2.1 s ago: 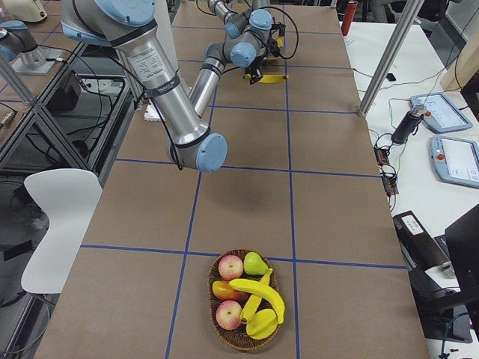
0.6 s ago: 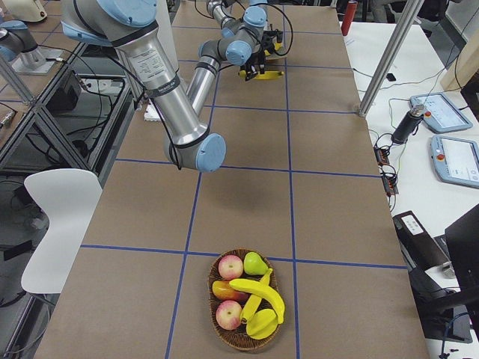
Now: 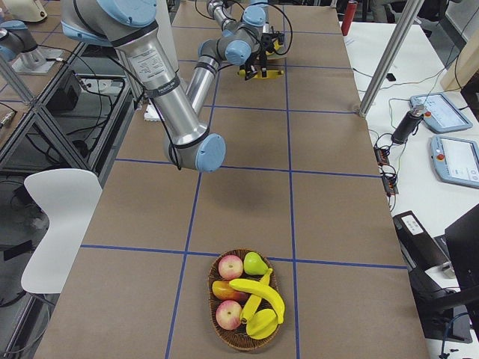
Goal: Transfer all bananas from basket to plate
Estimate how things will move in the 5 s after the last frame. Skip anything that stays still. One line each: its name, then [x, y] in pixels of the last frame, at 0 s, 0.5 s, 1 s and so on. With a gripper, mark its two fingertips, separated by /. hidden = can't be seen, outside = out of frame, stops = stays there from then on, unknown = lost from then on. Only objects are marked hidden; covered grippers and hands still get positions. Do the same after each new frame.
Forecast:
yellow banana: [261, 74] [261, 74] [261, 76] [260, 77] [263, 78] [268, 66] [275, 48] [279, 40] [280, 44] [276, 46] [272, 47]
robot's left gripper: [264, 79]/[264, 78] [264, 81]/[263, 80] [264, 83]/[263, 83] [264, 84]/[263, 84] [265, 85]/[265, 86] [272, 73]/[273, 74] [279, 47]/[280, 48] [279, 46]/[280, 47] [282, 48]/[283, 50] [281, 50]/[282, 52] [278, 46]/[280, 50]
robot's right gripper: [241, 72]/[246, 79] [241, 73]/[246, 80] [241, 73]/[246, 80] [240, 67]/[248, 81] [242, 64]/[251, 79] [252, 77]/[259, 94] [259, 95]/[264, 112] [261, 98]/[266, 115] stops

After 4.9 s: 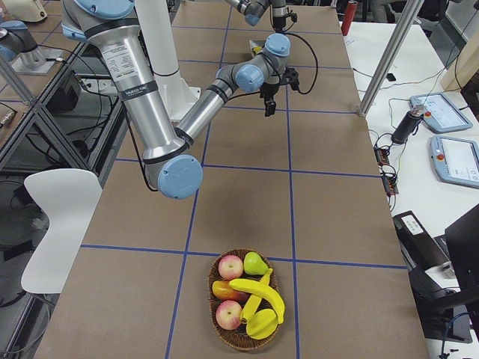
robot's left gripper: [279, 47]/[281, 51] [279, 43]/[281, 46] [285, 23]/[287, 24] [283, 15]/[285, 16] stops
robot's right gripper: [262, 98]/[267, 116] [266, 100]/[271, 118] [271, 111]/[274, 129] [285, 154]/[289, 175] [285, 206]/[287, 230] [260, 240]/[262, 266] [253, 266]/[254, 293] [250, 278]/[250, 306] [254, 267]/[253, 294] [248, 269]/[246, 296] [243, 275]/[242, 295]

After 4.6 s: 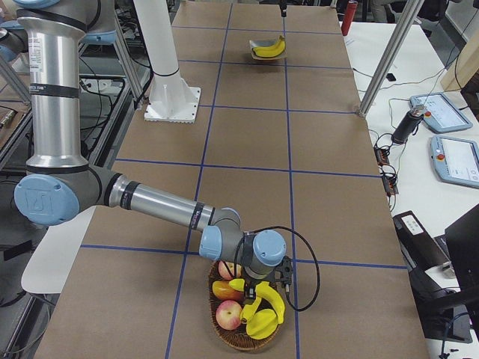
curved yellow banana: [262, 293] [262, 293] [262, 293] [262, 293] [280, 270] [301, 243] [314, 207] [307, 149] [299, 104] [287, 97] [276, 89]
robot's left gripper: [283, 17]/[284, 18] [283, 17]/[284, 18] [283, 17]/[284, 18] [283, 17]/[284, 18] [283, 17]/[284, 17] [282, 18]/[283, 18] [282, 21]/[282, 22] [283, 26]/[284, 27] [289, 34]/[290, 34] [286, 61]/[288, 60] [281, 71]/[284, 70]
robot's right gripper: [247, 269]/[246, 296] [242, 275]/[241, 295] [240, 275]/[239, 296] [238, 280]/[237, 293] [238, 281]/[239, 292] [256, 261]/[257, 272] [296, 196]/[300, 204] [295, 129]/[297, 135] [275, 100]/[277, 106] [263, 91]/[264, 96] [255, 88]/[256, 93]

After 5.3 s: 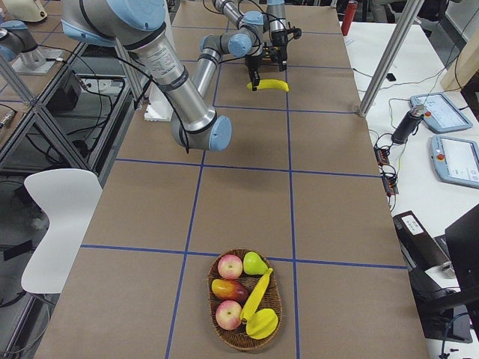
curved yellow banana: [269, 85] [270, 79] [271, 75] [272, 72] [273, 70] [274, 67] [274, 67] [274, 67] [274, 68] [275, 68] [272, 55]
robot's left gripper: [282, 72]/[284, 71] [282, 72]/[284, 71] [282, 70]/[285, 68] [282, 70]/[285, 67] [281, 70]/[284, 68] [280, 70]/[283, 68] [276, 73]/[278, 70] [274, 75]/[275, 73] [273, 75]/[274, 74] [271, 75]/[272, 74] [275, 65]/[275, 64]
robot's right gripper: [252, 86]/[254, 90] [253, 81]/[255, 86] [253, 77]/[255, 83] [255, 73]/[257, 79] [255, 70]/[257, 77] [254, 68]/[256, 75] [254, 68]/[256, 75] [253, 68]/[256, 75] [254, 66]/[256, 74] [254, 59]/[258, 77] [264, 63]/[266, 81]

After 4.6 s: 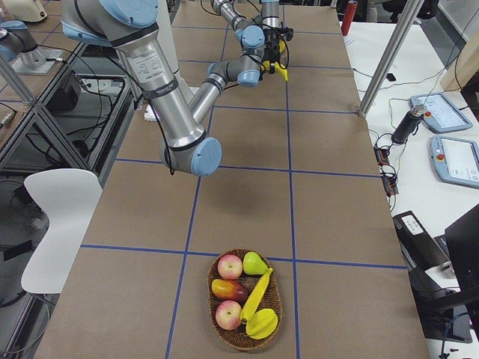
curved yellow banana: [275, 68] [272, 52] [269, 37] [272, 29] [276, 25] [280, 22] [280, 22] [278, 23] [276, 25] [272, 28] [269, 32]
robot's left gripper: [271, 75]/[272, 73] [276, 61]/[276, 61] [277, 43]/[277, 43] [272, 37]/[274, 37] [274, 37]/[277, 37] [279, 27]/[283, 27] [279, 28]/[283, 28] [278, 28]/[282, 28] [273, 30]/[277, 30] [269, 36]/[272, 36] [268, 39]/[271, 39]
robot's right gripper: [255, 59]/[259, 77] [265, 64]/[267, 82] [270, 70]/[271, 89] [272, 75]/[272, 93] [273, 77]/[273, 95] [273, 77]/[273, 95] [272, 78]/[272, 96] [271, 79]/[272, 97] [271, 80]/[271, 98] stops

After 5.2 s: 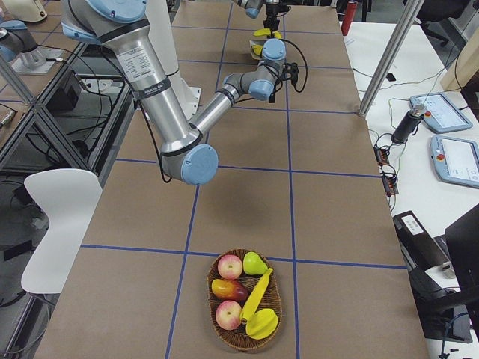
curved yellow banana: [268, 33] [266, 37] [264, 40] stops
robot's left gripper: [268, 39]/[271, 39] [268, 40]/[272, 40] [266, 38]/[274, 38] [267, 37]/[274, 37] [279, 28]/[287, 26] [297, 14]/[305, 11] [306, 10]/[312, 9] [307, 8]/[310, 11] [305, 6]/[308, 11] stops
robot's right gripper: [271, 83]/[271, 101] [270, 83]/[271, 101] [270, 83]/[271, 100] [270, 82]/[271, 100] [274, 90]/[274, 109] [283, 129]/[285, 148] [286, 178]/[293, 198] [281, 231]/[295, 254] [260, 268]/[278, 292] [245, 295]/[264, 320] [241, 303]/[258, 328]

